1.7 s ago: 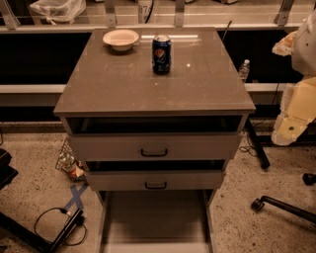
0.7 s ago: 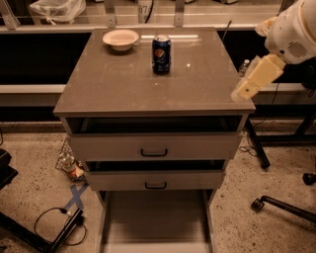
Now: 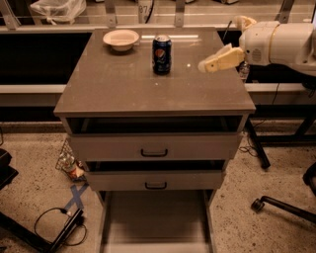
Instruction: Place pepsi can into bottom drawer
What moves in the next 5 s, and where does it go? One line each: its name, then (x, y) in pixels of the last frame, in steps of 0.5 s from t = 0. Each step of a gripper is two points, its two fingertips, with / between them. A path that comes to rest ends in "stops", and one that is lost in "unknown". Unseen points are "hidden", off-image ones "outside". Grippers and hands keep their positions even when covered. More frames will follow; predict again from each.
blue pepsi can: (161, 54) (161, 54) (161, 54) (161, 54) (161, 54) (161, 54) (160, 53) (162, 50) (169, 62) (175, 83) (187, 119)
robot gripper: (201, 68)/(202, 63) (196, 64)/(197, 60) (181, 58)/(184, 54) (163, 53)/(169, 49) (150, 55)/(156, 50) (151, 52)/(160, 44) (152, 50)/(162, 41) (153, 47)/(164, 37) (158, 61)/(172, 46) (163, 84)/(182, 64) (174, 120)/(194, 100)

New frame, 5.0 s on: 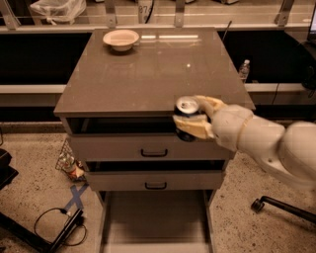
blue pepsi can: (187, 119) (206, 146) (211, 156) (207, 164) (196, 186) (185, 209) (178, 217) (173, 219) (168, 218) stops
robot gripper: (174, 120)/(194, 100) (194, 147)/(214, 129) (200, 157)/(220, 140) (197, 166)/(216, 149) (187, 189)/(203, 172) (177, 212)/(191, 195) (171, 222)/(183, 205) (166, 224)/(177, 207) (161, 224)/(171, 207) stops

